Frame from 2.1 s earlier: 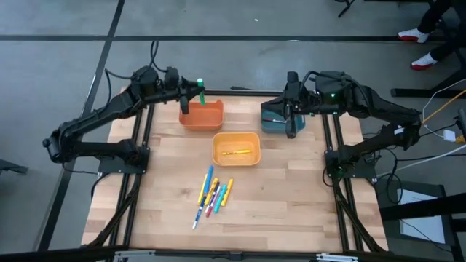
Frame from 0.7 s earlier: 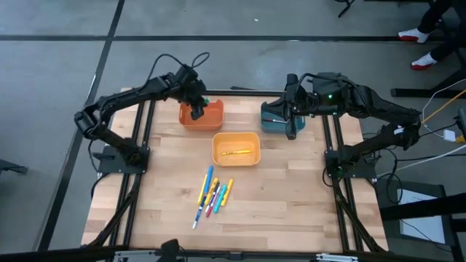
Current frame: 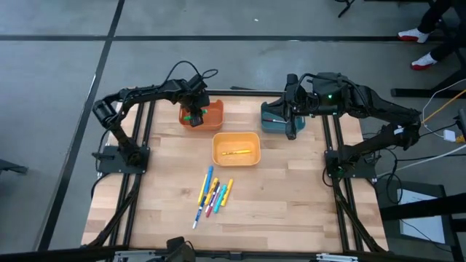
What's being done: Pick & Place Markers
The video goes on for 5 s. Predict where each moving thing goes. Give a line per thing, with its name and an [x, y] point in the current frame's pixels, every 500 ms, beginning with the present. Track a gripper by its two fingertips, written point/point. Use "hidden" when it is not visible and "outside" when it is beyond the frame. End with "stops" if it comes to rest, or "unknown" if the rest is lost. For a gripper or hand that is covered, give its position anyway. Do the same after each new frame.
robot's left gripper: [201, 113]/[202, 116] [201, 114]/[202, 117] [201, 113]/[201, 117] [200, 115]/[201, 118] [200, 114]/[200, 114] [202, 110]/[202, 110] [207, 114]/[208, 114] [213, 129]/[213, 129] [212, 151]/[212, 151] [207, 170]/[207, 170] [206, 173]/[206, 173]

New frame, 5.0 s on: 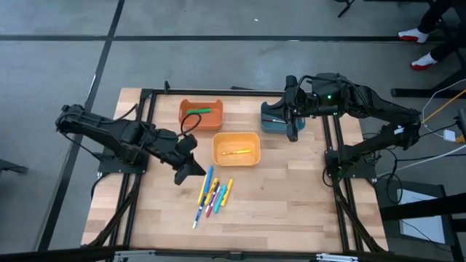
robot's left gripper: [206, 173]/[206, 173] [204, 171]/[204, 171] [205, 179]/[205, 179] [201, 182]/[201, 182] [201, 185]/[201, 185] [202, 182]/[203, 182] [202, 182]/[203, 182] [202, 182]/[203, 182] [201, 182]/[204, 184] [194, 182]/[204, 186] [198, 191]/[206, 194]
robot's right gripper: [264, 111]/[264, 111] [264, 111]/[264, 111] [264, 111]/[264, 111] [265, 112]/[265, 112] [277, 118]/[277, 118] [305, 117]/[305, 117] [321, 120]/[321, 120] [333, 123]/[332, 122] stops

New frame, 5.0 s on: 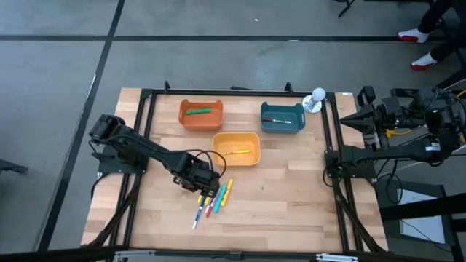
robot's left gripper: [198, 191]/[206, 194] [196, 193]/[205, 196] [196, 192]/[204, 196] [195, 193]/[204, 196] [195, 192]/[204, 195] [196, 193]/[204, 195] [199, 195]/[201, 195] [199, 195]/[201, 195] [196, 189]/[197, 190] [198, 183]/[198, 183] [200, 173]/[200, 173]

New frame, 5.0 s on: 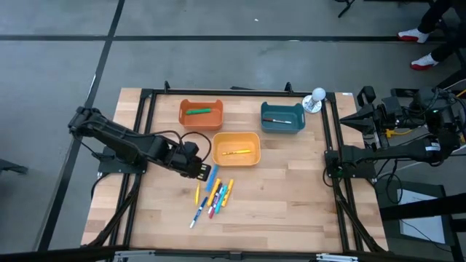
robot's left gripper: [200, 173]/[200, 173] [200, 173]/[200, 173] [195, 178]/[202, 179] [194, 181]/[205, 182] [193, 178]/[203, 179] [193, 180]/[202, 181] [194, 182]/[203, 183] [192, 182]/[201, 183] [196, 183]/[204, 184] [198, 184]/[203, 184] [200, 184]/[200, 184]

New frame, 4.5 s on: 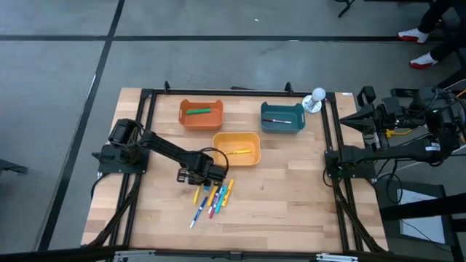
thin yellow pen: [198, 190] [198, 188] [197, 186] [198, 182] [204, 169] [217, 157] [225, 146] [229, 136] [231, 134] [232, 125] [237, 130]
robot's left gripper: [198, 184]/[203, 184] [200, 184]/[200, 184] [198, 183]/[199, 183] [200, 174]/[200, 174] [208, 159]/[209, 159] [221, 149]/[222, 150] [229, 139]/[230, 139] [233, 131]/[233, 131] [234, 127]/[234, 128] [236, 119]/[236, 120] [241, 125]/[241, 126]

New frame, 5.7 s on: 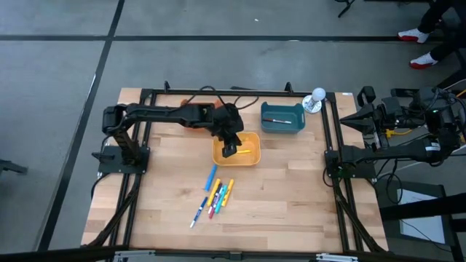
thin yellow pen: [233, 140] [233, 144] [234, 146] [234, 147] [235, 150] [235, 153] [235, 154] [236, 156] [236, 157] stops
robot's left gripper: [241, 143]/[241, 144] [239, 148]/[239, 149] [236, 151]/[236, 152] [240, 143]/[240, 144] [239, 150]/[239, 150] [239, 154]/[239, 155] [239, 154]/[239, 155] [240, 154]/[240, 158] [239, 154]/[238, 158] [237, 154]/[237, 154] [237, 152]/[237, 152]

